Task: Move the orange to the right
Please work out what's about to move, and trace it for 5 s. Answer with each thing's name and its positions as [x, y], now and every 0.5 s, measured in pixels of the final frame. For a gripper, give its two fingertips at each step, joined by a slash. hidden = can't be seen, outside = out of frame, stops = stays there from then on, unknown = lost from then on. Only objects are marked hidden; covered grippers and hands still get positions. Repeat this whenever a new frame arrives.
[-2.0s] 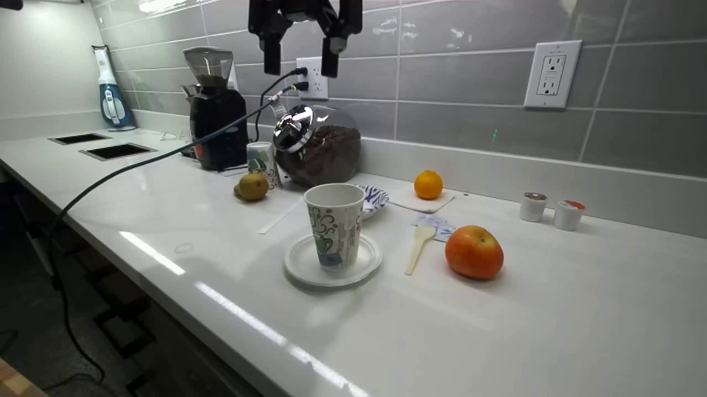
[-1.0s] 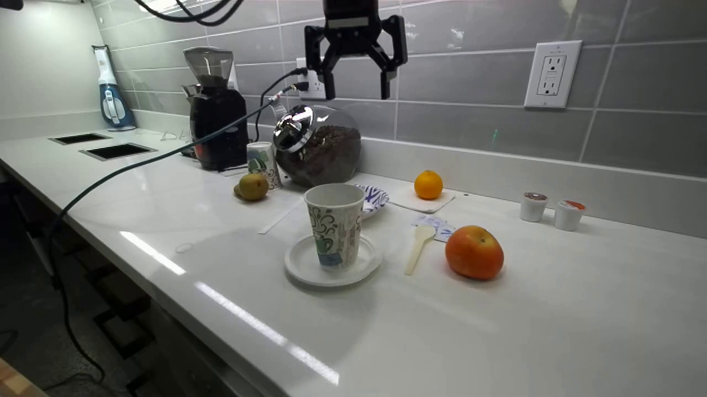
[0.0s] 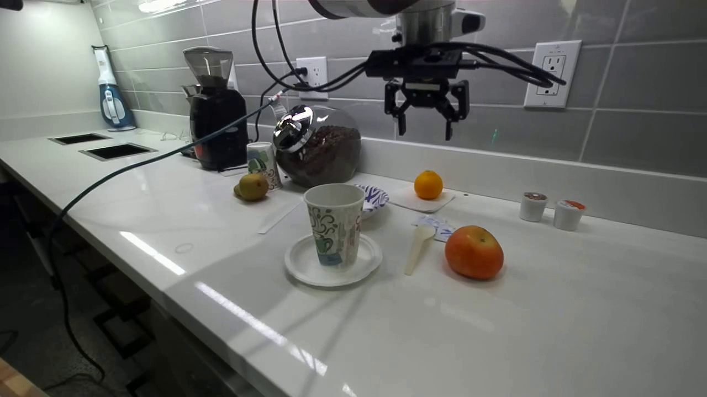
gripper: [448, 138]/[405, 134] [451, 145]/[409, 140] [447, 163]/[407, 156] [450, 177]/[412, 169] [451, 186]/[412, 181] [448, 185]/[410, 184] [446, 186]/[413, 187] stops

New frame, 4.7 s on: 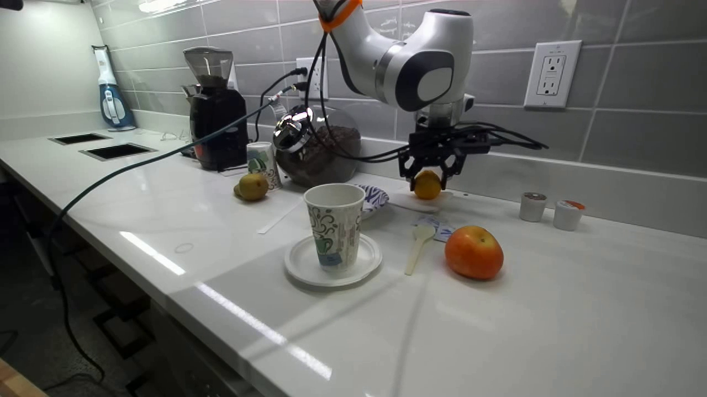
gripper: [442, 188]/[413, 190] [440, 188]/[415, 189] [436, 180]/[412, 181] [437, 170]/[411, 168] [447, 166]/[416, 160] [435, 167]/[399, 159] [440, 173]/[405, 164] [440, 183]/[406, 173] [434, 187]/[402, 179] stops

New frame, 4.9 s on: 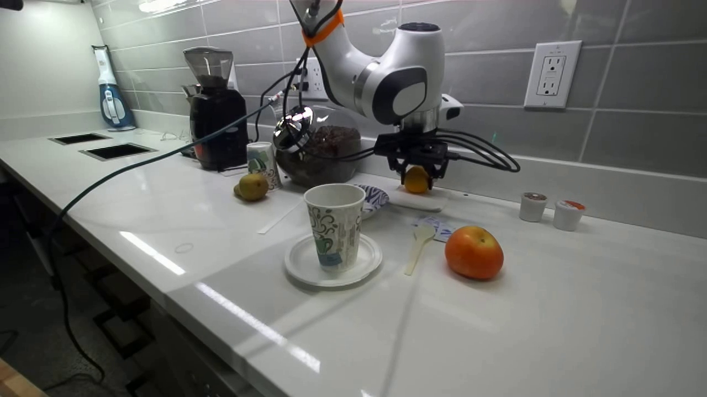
orange: [418, 180] [418, 180] [415, 177] [414, 170] [422, 163] [458, 157] [519, 163] [537, 168] [614, 177] [655, 194] [647, 221]
gripper: [430, 187]/[405, 183] [429, 186]/[406, 183] [426, 185]/[405, 182] [424, 179]/[403, 175] [434, 171]/[413, 167] [472, 166]/[448, 160] [539, 175]/[510, 164] [543, 182]/[513, 170] [633, 209]/[594, 192] [688, 203]/[644, 186] [671, 250]/[632, 230]

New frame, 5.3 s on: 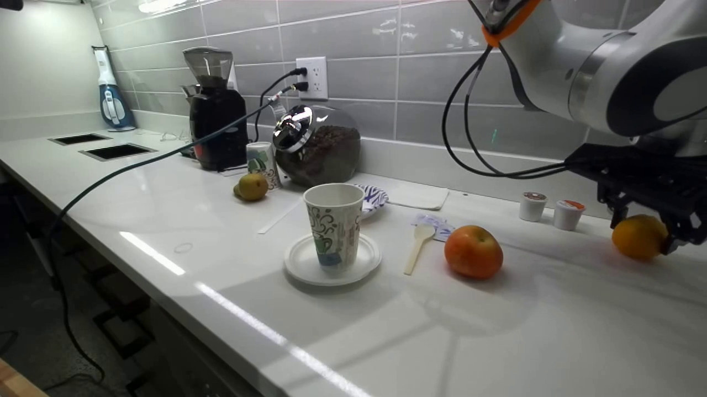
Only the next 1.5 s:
gripper: [668, 252]/[621, 230] [667, 214]/[597, 195] [572, 194]/[512, 186] [442, 181]/[399, 177]

